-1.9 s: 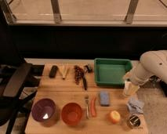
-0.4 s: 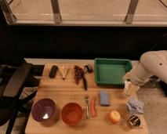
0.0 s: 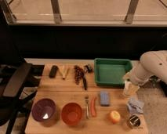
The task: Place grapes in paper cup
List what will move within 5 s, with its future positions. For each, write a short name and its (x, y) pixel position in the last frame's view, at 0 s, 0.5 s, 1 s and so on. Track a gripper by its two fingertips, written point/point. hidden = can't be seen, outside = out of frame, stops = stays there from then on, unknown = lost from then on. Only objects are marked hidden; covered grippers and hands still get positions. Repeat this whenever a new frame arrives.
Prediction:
robot's right gripper: (128, 94)/(124, 79) (127, 93)/(123, 78) (112, 85)/(105, 71) (102, 81)/(95, 67) (102, 81)/(94, 67) (89, 76)/(81, 64) (81, 76)/(73, 66) (78, 79)/(70, 69) (77, 79)/(69, 69) (77, 80)/(69, 71) (79, 82)/(72, 73)

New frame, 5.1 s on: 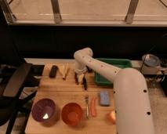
bunch of red grapes: (79, 74) (79, 74) (79, 73) (79, 71) (79, 67) (85, 67) (99, 72) (110, 74) (111, 74) (113, 73) (121, 73)
robot's right gripper: (79, 82)/(72, 73) (79, 82)/(73, 74) (78, 79)/(76, 76) (77, 77)/(76, 76) (75, 70)/(75, 70) (81, 70)/(80, 69) (94, 74)/(94, 73) (106, 76)/(106, 75) (106, 76)/(106, 75) (108, 74)/(107, 73) (116, 73)/(116, 72)

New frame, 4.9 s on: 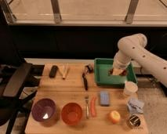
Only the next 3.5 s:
bunch of red grapes: (119, 72) (128, 76) (130, 80) (130, 82) (131, 83) (131, 84) (125, 87) (117, 90)
white paper cup: (130, 89) (130, 89) (130, 89) (130, 89) (132, 89) (132, 90) (128, 89) (123, 90)
robot's right gripper: (114, 72)/(114, 71) (123, 75)/(123, 74) (125, 79)/(125, 78) (126, 81)/(126, 80) (127, 81)/(127, 79) (126, 86)/(128, 77) (123, 88)/(125, 78) (123, 87)/(126, 77)

